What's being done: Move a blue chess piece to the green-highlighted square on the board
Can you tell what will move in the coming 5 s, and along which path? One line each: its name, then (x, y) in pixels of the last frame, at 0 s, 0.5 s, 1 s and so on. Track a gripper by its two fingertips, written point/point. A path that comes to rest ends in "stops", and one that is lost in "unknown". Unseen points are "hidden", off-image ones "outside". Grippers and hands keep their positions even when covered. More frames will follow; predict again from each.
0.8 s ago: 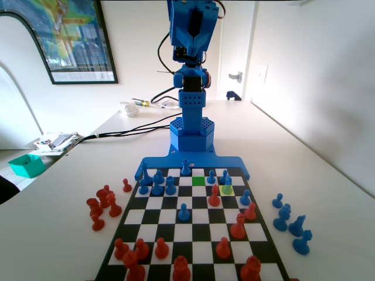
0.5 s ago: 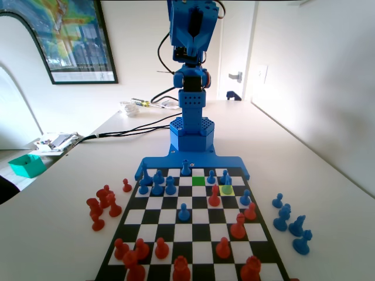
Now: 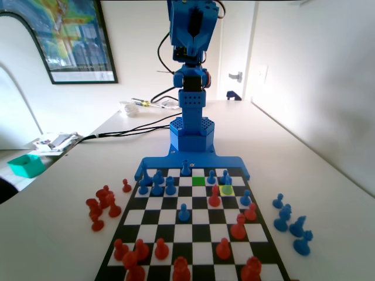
gripper: (191, 73)/(191, 73) (191, 73)/(191, 73) (197, 73)/(197, 73) (201, 106)/(201, 106) (217, 167)/(217, 168) (221, 183)/(224, 188) (224, 183)/(228, 189) (225, 187)/(229, 194) (223, 190)/(227, 197) (223, 191)/(227, 197) (225, 190)/(225, 190)

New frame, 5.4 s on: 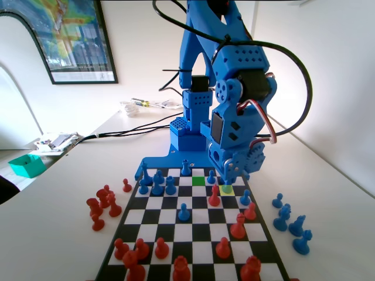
blue chess knight: (227, 185) (218, 178) (202, 174) (199, 175) stops
gripper: (224, 189)/(225, 189) (218, 181)/(218, 181) (198, 178)/(198, 178) (195, 177)/(196, 177) (198, 179)/(198, 179) (197, 177)/(199, 183) (196, 171)/(199, 177) (204, 127)/(204, 127) (207, 63)/(207, 63) (199, 71)/(199, 71) (194, 76)/(194, 76)

